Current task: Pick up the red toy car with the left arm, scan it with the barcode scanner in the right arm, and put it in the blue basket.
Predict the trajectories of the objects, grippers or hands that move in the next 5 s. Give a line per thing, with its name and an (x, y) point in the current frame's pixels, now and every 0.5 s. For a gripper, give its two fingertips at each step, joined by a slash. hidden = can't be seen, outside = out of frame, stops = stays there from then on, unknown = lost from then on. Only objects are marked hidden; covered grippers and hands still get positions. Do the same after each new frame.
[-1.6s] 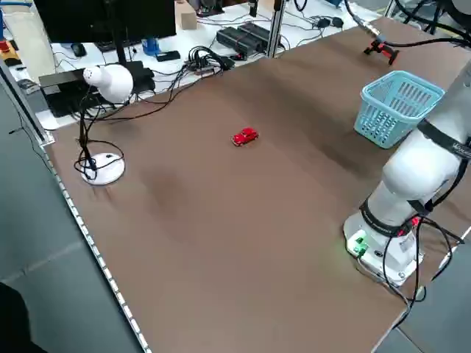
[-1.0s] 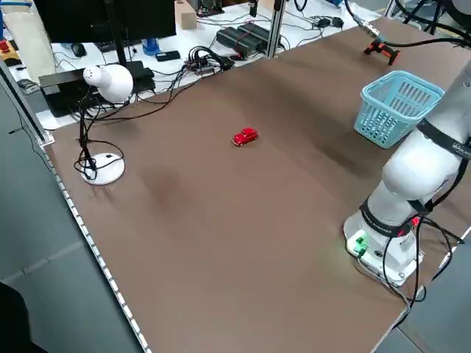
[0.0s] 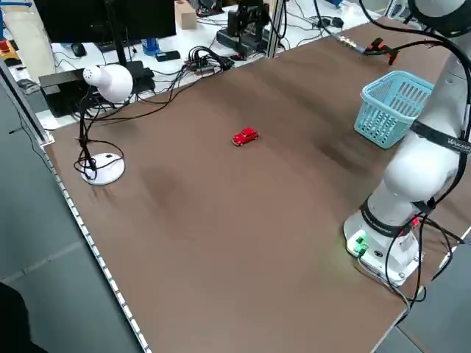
red toy car: (245, 137) (245, 137) (245, 137) (245, 137) (245, 137) (245, 137) (246, 137) (251, 127) (264, 101) (287, 76) (316, 50)
black robot gripper: (260, 52)/(242, 41) (255, 80)/(239, 68) (250, 108)/(236, 95) (245, 135)/(233, 121) (247, 142)/(237, 128) (248, 144)/(239, 132) (247, 144)/(241, 134) (251, 134)/(246, 125) (262, 110)/(258, 100) (284, 85)/(281, 74) (313, 59)/(312, 49)

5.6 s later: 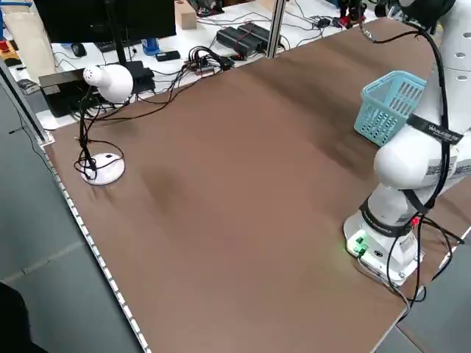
red toy car: (351, 19) (354, 23) (358, 26) (358, 27) (358, 27) (362, 29) (379, 37) (396, 45) (403, 60) (403, 78) (403, 97)
black robot gripper: (349, 28)/(349, 18) (352, 31)/(352, 21) (355, 35)/(356, 24) (355, 35)/(356, 25) (355, 35)/(356, 25) (359, 37)/(360, 27) (376, 45)/(377, 35) (393, 53)/(394, 42) (401, 67)/(400, 57) (402, 86)/(400, 75) (403, 104)/(400, 94)

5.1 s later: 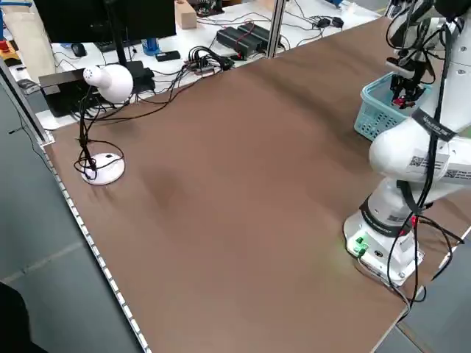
red toy car: (403, 101) (397, 109) (393, 114) (391, 117) (389, 119) stops
black robot gripper: (403, 108)/(400, 98) (398, 115)/(394, 106) (397, 118)/(389, 108) (397, 121)/(385, 108) (391, 111)/(376, 97) (376, 81)/(361, 69) (361, 51)/(345, 40) (338, 29)/(322, 18) (309, 12)/(294, 1) (296, 2)/(281, 0) outside

